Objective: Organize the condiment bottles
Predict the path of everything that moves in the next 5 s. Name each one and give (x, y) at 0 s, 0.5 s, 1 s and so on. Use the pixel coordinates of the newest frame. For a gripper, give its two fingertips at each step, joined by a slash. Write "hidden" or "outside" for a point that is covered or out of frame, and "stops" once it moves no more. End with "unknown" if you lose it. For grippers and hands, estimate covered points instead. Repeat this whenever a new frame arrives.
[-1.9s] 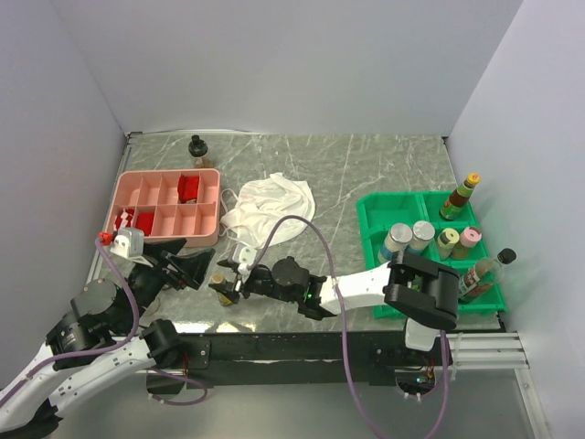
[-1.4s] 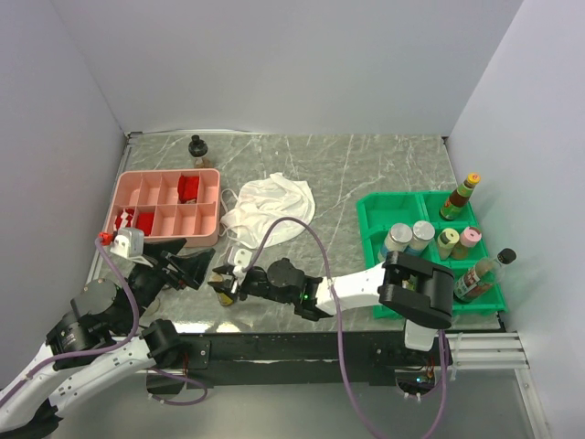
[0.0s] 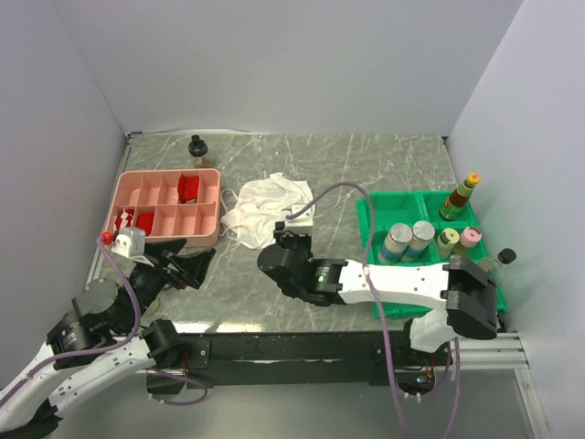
robot's right gripper: (287, 226)/(298, 226) (330, 241)/(341, 244) (361, 246)/(372, 249) (378, 244)/(389, 248) (387, 241)/(398, 246) (396, 240)/(407, 245) (400, 242)/(411, 247) (407, 241)/(417, 247) (399, 240)/(410, 245) (382, 239)/(393, 242) (392, 237)/(403, 240)

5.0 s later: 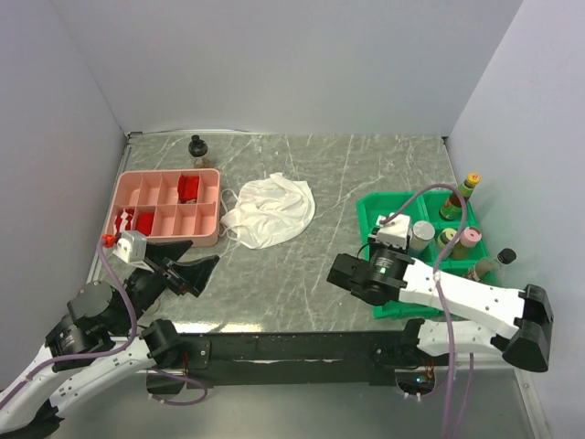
small yellow-label bottle: hidden (363, 234) (354, 211) (344, 228) (324, 259) (313, 278) (312, 279) (312, 279) (315, 279) (340, 280) (369, 282)
robot's left gripper: (192, 241)/(218, 255) (192, 240)/(218, 254) (189, 240)/(215, 253) (192, 240)/(217, 253) (234, 248)/(255, 268) (242, 249)/(263, 266) (255, 245)/(276, 260) (282, 252)/(300, 266) (304, 259)/(318, 277) (327, 270)/(332, 278) (376, 266)/(381, 275)
robot's right gripper: (392, 237)/(403, 240) (381, 213)/(392, 216) (362, 163)/(375, 166) (370, 182)/(382, 187) (315, 238)/(324, 231) (299, 268)/(305, 259) (297, 265)/(320, 242) (345, 211)/(371, 204) (361, 220)/(386, 210) (365, 226)/(390, 216) (406, 212)/(426, 202)

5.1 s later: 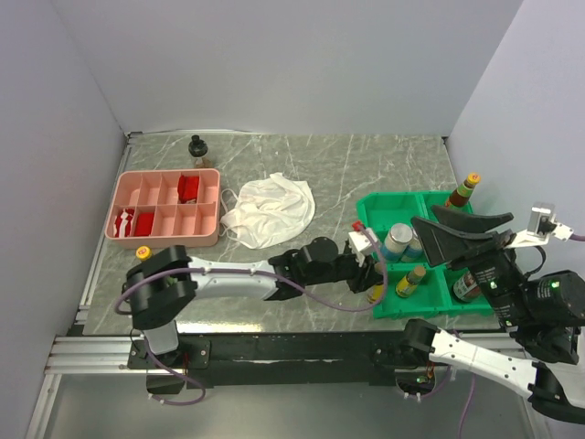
small yellow-label bottle: (378, 284) (395, 286) (400, 288) stops
robot's left gripper: (382, 269)/(387, 277) (401, 271)/(405, 279) (407, 274)/(412, 283) (401, 266)/(416, 296) (339, 251)/(365, 269) (234, 258)/(262, 246) (167, 248)/(193, 224) (147, 244)/(170, 218) (131, 235)/(156, 207) (129, 253)/(151, 228) (133, 255)/(153, 232)
robot's right gripper: (410, 213)/(429, 203) (420, 217)/(437, 206) (414, 219)/(433, 209) (417, 217)/(436, 209) (397, 212)/(424, 213) (328, 240)/(359, 231) (311, 246)/(341, 235) (310, 250)/(339, 238) stops

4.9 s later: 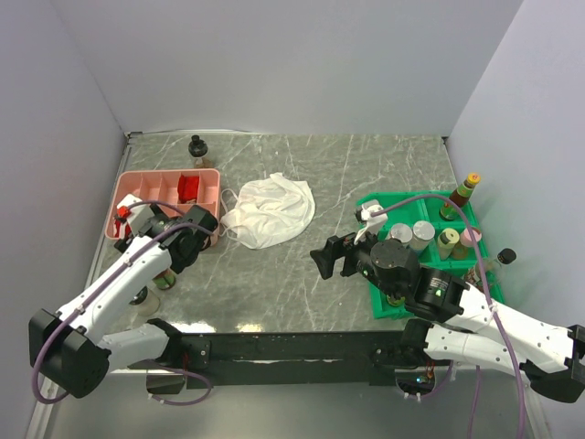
yellow-capped sauce bottle with green label: (156, 269) (160, 265) hidden (295, 254) (321, 259) (324, 260) (324, 260) (324, 260) (326, 249) (348, 180) hidden
robot's left gripper: (131, 253)/(151, 230) (143, 252)/(151, 242) (203, 227)/(215, 222) (288, 234)/(299, 240) (326, 242)/(334, 251) (314, 222)/(339, 244) (249, 191)/(280, 197) (221, 185)/(256, 186) (216, 181)/(251, 183) (203, 182)/(239, 183) (202, 182)/(239, 183)
robot's right gripper: (312, 251)/(341, 239) (312, 251)/(341, 239) (317, 247)/(347, 236) (329, 245)/(357, 236) (339, 247)/(368, 238) (336, 248)/(364, 238) (324, 247)/(349, 238) (315, 246)/(336, 239) (321, 243)/(333, 240) (343, 162)/(357, 162) (427, 143)/(440, 148)

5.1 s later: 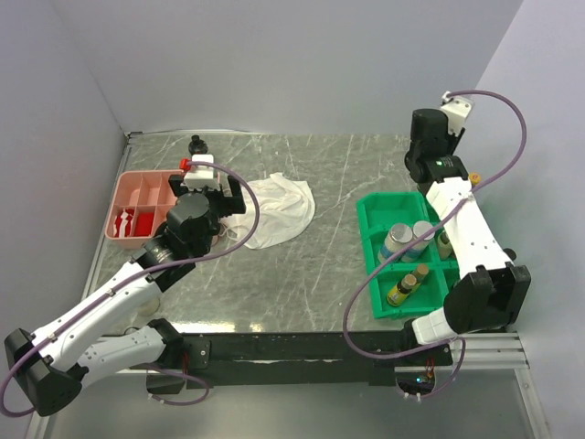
robot's left gripper: (202, 182)/(239, 183) (205, 183)/(241, 184) (205, 183)/(241, 184) (205, 183)/(241, 185) (204, 183)/(241, 185) (204, 183)/(240, 184) (200, 193)/(235, 186) (150, 243)/(170, 214) (115, 272)/(119, 237) (104, 293)/(104, 258) (121, 304)/(123, 273)
robot's right gripper: (434, 146)/(447, 151) (447, 160)/(459, 166) (449, 164)/(460, 170) (441, 172)/(452, 178) (442, 175)/(455, 182) (432, 164)/(460, 179) (391, 175)/(422, 182) (349, 203)/(378, 200) (343, 210)/(372, 207) (338, 212)/(368, 209) (338, 212)/(368, 209)

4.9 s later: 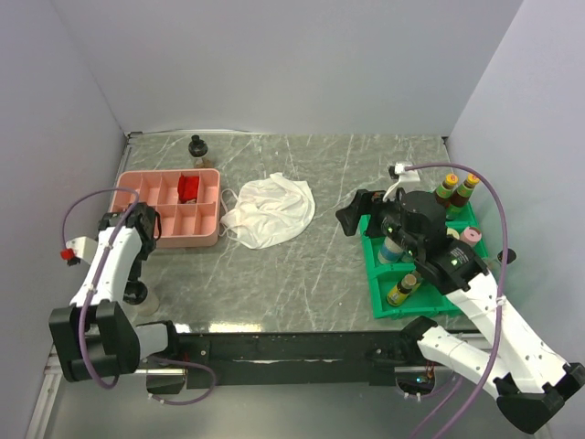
white shaker with black cap: (141, 298) (144, 294) (168, 276) (220, 243) (270, 232) (318, 237) (327, 239) stops
robot's left gripper: (118, 300)/(120, 269) (133, 302)/(135, 282) (151, 283)/(160, 262) (183, 246)/(201, 232) (265, 208)/(286, 210) (315, 225)/(332, 233) (313, 220)/(341, 233) (237, 170)/(268, 169) (193, 179)/(228, 180) stops
robot's right gripper: (338, 212)/(368, 209) (337, 213)/(367, 210) (336, 213)/(365, 210) (340, 211)/(370, 208) (362, 211)/(394, 212) (381, 213)/(413, 217) (373, 213)/(405, 217) (347, 218)/(378, 218) (320, 227)/(350, 224) (313, 230)/(342, 224) (320, 231)/(340, 226)

